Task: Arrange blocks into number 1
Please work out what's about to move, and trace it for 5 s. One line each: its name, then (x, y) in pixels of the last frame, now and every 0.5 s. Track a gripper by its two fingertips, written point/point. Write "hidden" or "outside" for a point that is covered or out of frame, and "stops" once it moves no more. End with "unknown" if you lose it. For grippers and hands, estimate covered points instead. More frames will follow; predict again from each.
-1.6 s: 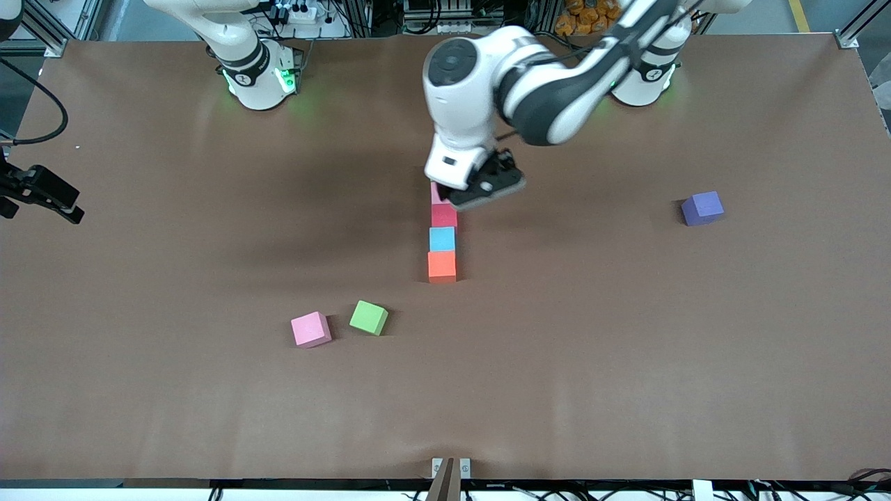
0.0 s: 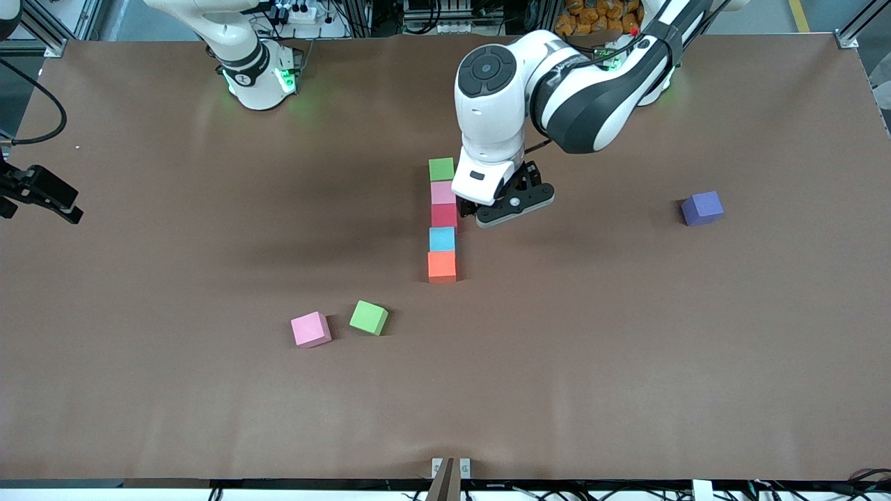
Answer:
robot's left gripper: (476, 217)/(518, 201) (502, 216)/(546, 204) (532, 227)/(576, 217) (611, 249)/(660, 238) (646, 234)/(699, 228) (686, 201)/(745, 201) (711, 163)/(772, 165) (713, 160)/(774, 162) (713, 160)/(774, 162) (713, 160)/(774, 162) (756, 158)/(819, 158)

